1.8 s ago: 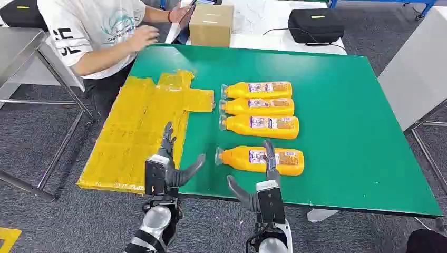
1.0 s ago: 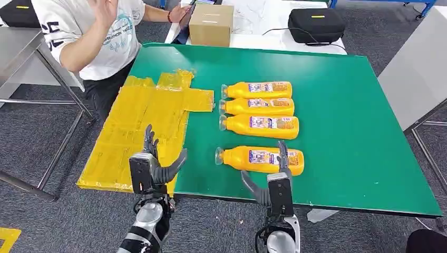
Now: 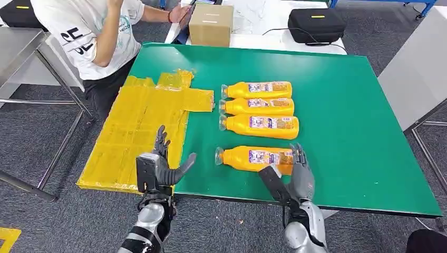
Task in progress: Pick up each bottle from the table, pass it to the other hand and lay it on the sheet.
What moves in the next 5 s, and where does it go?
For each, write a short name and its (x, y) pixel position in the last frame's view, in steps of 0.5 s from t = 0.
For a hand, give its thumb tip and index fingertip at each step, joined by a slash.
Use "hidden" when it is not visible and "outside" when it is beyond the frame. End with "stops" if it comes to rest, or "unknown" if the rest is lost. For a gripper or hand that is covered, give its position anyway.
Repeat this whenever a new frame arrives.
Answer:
orange juice bottle: (261, 160) (261, 156) (256, 153) (255, 152) (255, 151) (254, 151) (241, 142) (231, 132) (220, 126) (192, 124) (177, 127)
left robot hand: (194, 154)/(163, 126) (200, 156)/(174, 125) (204, 155)/(180, 124) (207, 155)/(185, 123) (209, 153)/(186, 122) (208, 152)/(185, 122) (192, 146)/(164, 118) (180, 140)/(149, 114) (184, 140)/(155, 115) (198, 144)/(169, 119) (202, 145)/(173, 120)
right robot hand: (267, 175)/(293, 145) (273, 168)/(297, 134) (267, 165)/(283, 133) (267, 161)/(278, 129) (273, 165)/(276, 136) (274, 167)/(275, 140) (257, 165)/(265, 138) (242, 161)/(257, 134) (229, 158)/(244, 130) (205, 161)/(218, 127) (191, 165)/(202, 130)
human hand (person's right) on the left: (120, 0)/(116, 0) (115, 14)/(127, 10) (115, 43)/(128, 48) (115, 44)/(128, 48) (116, 42)/(130, 45) (116, 41)/(130, 44) (117, 40)/(131, 44) (102, 24)/(116, 26) (85, 10)/(99, 12) (101, 36)/(115, 41) (108, 50)/(118, 56)
human hand (person's left) on the right: (189, 6)/(191, 13) (190, 6)/(191, 13) (189, 6)/(191, 13) (188, 10)/(190, 17) (189, 11)/(190, 17) (189, 11)/(191, 17) (189, 9)/(191, 15) (189, 7)/(190, 14) (173, 14)/(174, 21) (136, 30)/(136, 40) (125, 41)/(121, 52)

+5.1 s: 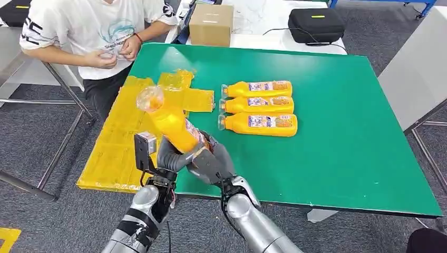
orange juice bottle: (176, 128) (163, 119) (154, 108) (152, 110) (152, 120) (142, 130) (130, 140) (139, 143) (143, 144) stops
orange juice bottle: (259, 124) (259, 124) (259, 124) (259, 124) (259, 124) (259, 124) (264, 130) (257, 154) (254, 164) stops
left robot hand: (202, 145)/(172, 120) (188, 133)/(155, 113) (170, 124)/(139, 101) (164, 127)/(140, 100) (159, 136)/(151, 103) (145, 145)/(145, 117) (134, 155)/(139, 129) (145, 161)/(152, 124) (147, 163)/(155, 121) (138, 158)/(138, 115) (136, 150)/(122, 107)
right robot hand: (190, 166)/(200, 131) (195, 162)/(218, 123) (208, 150)/(235, 111) (212, 147)/(239, 108) (214, 146)/(240, 107) (214, 146)/(239, 106) (212, 145)/(236, 103) (211, 148)/(234, 107) (211, 150)/(234, 109) (217, 150)/(240, 110) (223, 150)/(247, 114)
human hand (person's right) on the left: (108, 51)/(117, 57) (127, 3)/(133, 2) (120, 26)/(137, 32) (121, 20)/(134, 25) (131, 0)/(136, 0) (196, 54)/(207, 65) (232, 127)/(236, 138) (225, 138)/(226, 151) (176, 73)/(185, 81) (87, 61)/(89, 67) (85, 59)/(81, 65)
human hand (person's left) on the right: (126, 43)/(122, 54) (127, 45)/(124, 59) (128, 47)/(124, 59) (128, 48)/(124, 59) (126, 48)/(124, 59) (131, 45)/(127, 55) (139, 41)/(135, 51) (138, 43)/(135, 53) (135, 46)/(132, 58) (132, 48)/(129, 62) (131, 48)/(129, 62)

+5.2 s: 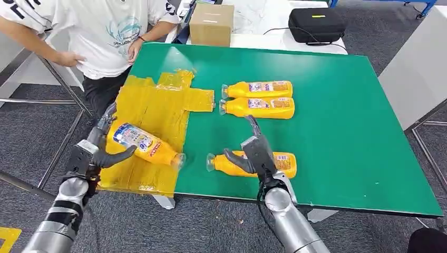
orange juice bottle: (144, 145) (145, 124) (148, 82) (154, 74) stops
orange juice bottle: (254, 164) (254, 164) (254, 163) (255, 161) (266, 153) (278, 150) (285, 149) (285, 148) (286, 149) (288, 150) (290, 151)
left robot hand: (135, 147)/(115, 103) (150, 141)/(127, 101) (165, 137)/(145, 99) (168, 134)/(148, 95) (170, 134)/(152, 94) (169, 134)/(152, 94) (168, 134)/(151, 95) (167, 135)/(148, 95) stops
right robot hand: (226, 150)/(249, 116) (235, 161)/(255, 125) (243, 168)/(258, 134) (248, 170)/(256, 136) (263, 164)/(268, 139) (280, 152)/(283, 131) (289, 146)/(291, 125) (285, 151)/(288, 121) (285, 155)/(288, 125) (287, 160)/(290, 132) (290, 165)/(292, 140)
human hand (person's right) on the left: (84, 58)/(78, 64) (116, 74)/(117, 84) (122, 72)/(120, 83) (119, 63)/(117, 72) (92, 66)/(92, 73) (92, 65)/(93, 72) (92, 64)/(93, 72) (93, 64)/(93, 71) (96, 65)/(97, 73) (101, 68)/(102, 75) (107, 70)/(108, 77)

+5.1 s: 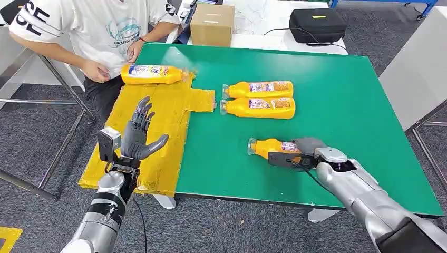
orange juice bottle: (291, 152) (261, 144) (231, 137) (209, 129) (192, 127) (184, 128) (176, 128) (168, 129) (153, 113) (138, 126) (125, 138)
left robot hand: (167, 136)/(148, 97) (176, 135)/(157, 97) (185, 133)/(167, 98) (196, 135)/(176, 101) (194, 136)/(184, 97) (191, 136)/(184, 96) (186, 132)/(177, 99) (180, 126)/(169, 102) (170, 122)/(142, 97) (159, 137)/(148, 113) (148, 152)/(154, 128)
right robot hand: (291, 166)/(292, 141) (260, 161)/(266, 135) (229, 156)/(240, 128) (205, 150)/(219, 122) (191, 153)/(205, 121) (184, 154)/(197, 123) (184, 151)/(201, 116) (186, 148)/(208, 108) (200, 135)/(225, 95) (214, 135)/(242, 97) (226, 136)/(256, 99)
human hand (person's right) on the left: (108, 71)/(109, 78) (120, 44)/(123, 49) (133, 17)/(136, 21) (140, 1)/(144, 4) (140, 0)/(144, 3) (140, 1)/(145, 3) (139, 0)/(144, 3) (138, 0)/(142, 3) (140, 1)/(145, 3) (161, 18)/(168, 21) (177, 32)/(186, 34)

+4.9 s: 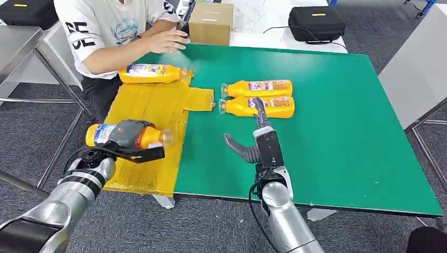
orange juice bottle: (126, 136) (126, 141) (129, 142) (129, 142) (132, 134) (142, 94) (143, 90) stops
orange juice bottle: (258, 107) (258, 107) (258, 107) (258, 107) (258, 107) (258, 107) (259, 109) (261, 117) (261, 159) stops
left robot hand: (149, 149)/(154, 126) (146, 157)/(153, 130) (150, 158)/(153, 122) (148, 136)/(127, 98) (155, 123)/(126, 93) (179, 130)/(154, 100) (188, 132)/(163, 102) (189, 132)/(163, 103) stops
right robot hand: (226, 135)/(256, 99) (225, 139)/(254, 104) (222, 145)/(250, 111) (222, 138)/(250, 102) (221, 139)/(249, 106) (221, 146)/(251, 110) (222, 147)/(254, 112) (223, 147)/(255, 112) (223, 148)/(254, 112) (222, 149)/(254, 113) (234, 155)/(260, 121)
human hand (person's right) on the left: (178, 32)/(187, 35) (176, 33)/(185, 36) (178, 37)/(187, 41) (163, 42)/(171, 48) (110, 113)/(99, 134) (132, 77)/(132, 89) (161, 74)/(163, 82) (230, 115)/(228, 126) (223, 147)/(224, 163) (228, 141)/(226, 164) (195, 100)/(195, 118)
human hand (person's left) on the right: (129, 45)/(127, 59) (129, 46)/(128, 59) (130, 47)/(129, 60) (129, 47)/(128, 60) (128, 48)/(129, 61) (130, 48)/(130, 61) (131, 48)/(131, 60) (135, 45)/(133, 57) (138, 45)/(135, 57) (137, 45)/(134, 57) (134, 45)/(132, 58)

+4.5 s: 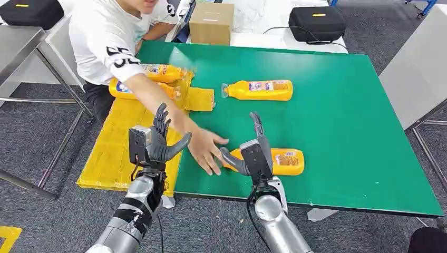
orange juice bottle: (261, 161) (261, 160) (261, 160) (261, 159) (251, 151) (242, 142) (230, 133) (209, 122) (190, 115) (182, 119) (180, 120)
left robot hand: (190, 133)/(164, 104) (189, 135)/(164, 106) (188, 137)/(163, 108) (186, 138)/(163, 110) (186, 138)/(163, 108) (186, 137)/(163, 107) (186, 137)/(164, 107) (192, 139)/(171, 109) (197, 141)/(176, 111) (197, 136)/(174, 111) (197, 127)/(172, 109)
right robot hand: (222, 149)/(254, 113) (234, 155)/(260, 121) (245, 161)/(267, 129) (257, 168)/(273, 137) (252, 163)/(265, 134) (247, 159)/(256, 131) (238, 154)/(246, 128) (219, 150)/(228, 120) (201, 147)/(211, 115) (191, 155)/(203, 121) (188, 161)/(206, 120)
human hand (person's right) on the left: (228, 141)/(226, 164) (195, 100)/(195, 118) (162, 60)/(164, 72) (129, 19)/(133, 26) (132, 24)/(136, 31) (135, 30)/(140, 36) (138, 34)/(142, 40) stops
human hand (person's left) on the right: (137, 45)/(134, 57) (134, 45)/(132, 58) (131, 46)/(129, 58) stops

